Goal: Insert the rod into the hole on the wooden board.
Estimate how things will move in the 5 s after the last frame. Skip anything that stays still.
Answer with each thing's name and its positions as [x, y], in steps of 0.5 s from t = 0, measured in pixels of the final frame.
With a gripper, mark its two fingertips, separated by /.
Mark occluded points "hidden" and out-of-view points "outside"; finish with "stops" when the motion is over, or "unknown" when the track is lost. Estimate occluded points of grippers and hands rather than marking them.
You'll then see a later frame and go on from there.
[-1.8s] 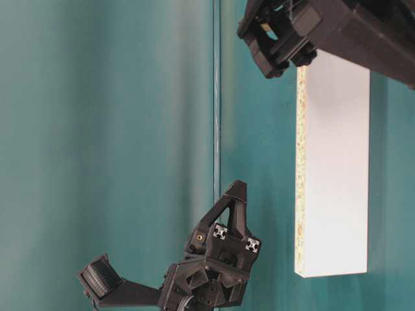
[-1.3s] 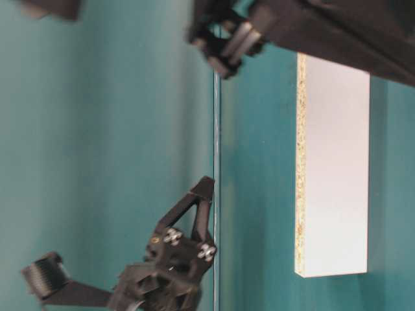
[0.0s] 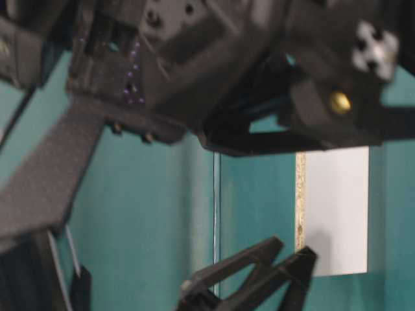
left gripper: [312, 251]/[279, 241] [338, 250]/[304, 240] [338, 250]/[305, 240] [338, 251]/[305, 240] [340, 252]/[306, 242] [341, 255]/[307, 244] [343, 257]/[308, 246] [344, 258]/[308, 246] [348, 261]/[309, 249] [353, 264]/[309, 252] [359, 267]/[310, 254]

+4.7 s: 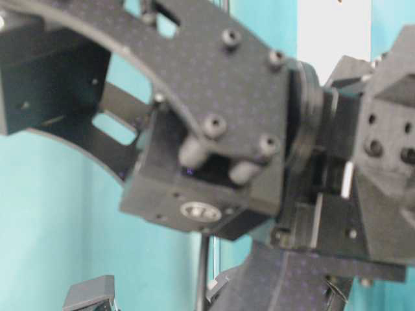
wooden dowel rod: hidden hidden hidden [253, 170] [205, 145] [204, 144] [205, 144] [205, 144] [209, 142] [230, 126] [217, 85]
left gripper: [355, 265]/[309, 253] [362, 269]/[310, 255] [369, 272]/[311, 256] [375, 275]/[311, 258] [376, 274]/[311, 258] [361, 264]/[313, 253] [355, 262]/[318, 254] [351, 261]/[321, 253] [349, 258]/[327, 253] [347, 256]/[333, 253] [346, 256]/[335, 253]
right gripper: outside outside outside [241, 185]/[249, 175] [191, 163]/[198, 154] [189, 162]/[197, 154] [190, 162]/[198, 153] [191, 161]/[198, 153] [195, 159]/[202, 151] [216, 143]/[223, 135] [203, 97]/[209, 90]

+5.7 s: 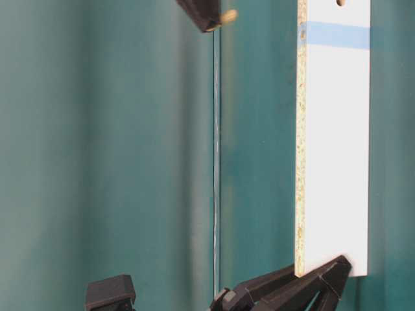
wooden dowel rod: [222, 20] [242, 31] [262, 42] [281, 52] [292, 53] [291, 51] [289, 45] [290, 40] [290, 42] [291, 49] [291, 50]
left gripper: [347, 259]/[335, 256] [350, 263]/[338, 260] [352, 268]/[341, 264] [355, 271]/[343, 268] stops
right gripper: [210, 28]/[215, 23] [230, 39]/[236, 34] [251, 49]/[256, 45] [270, 59]/[275, 54] [282, 62]/[287, 57] [280, 59]/[285, 54] [276, 49]/[282, 45] [276, 42]/[282, 39] [277, 47]/[283, 43] [279, 58]/[285, 53] [279, 57]/[285, 53]

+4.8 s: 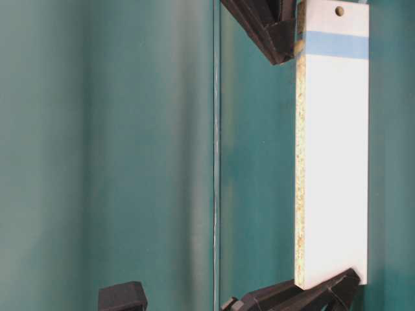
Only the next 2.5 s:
wooden dowel rod: [292, 51] [290, 48] [291, 43] [296, 42] [302, 44] [303, 47]
left gripper: [356, 272]/[344, 268] [356, 272]/[344, 268] [356, 272]/[344, 268] [365, 269]/[353, 266] [368, 270]/[355, 267] [391, 280]/[330, 271]
right gripper: [280, 60]/[286, 56] [278, 54]/[284, 50] [280, 44]/[285, 40] [287, 44]/[292, 40] [296, 48]/[301, 45] [297, 52]/[302, 49]

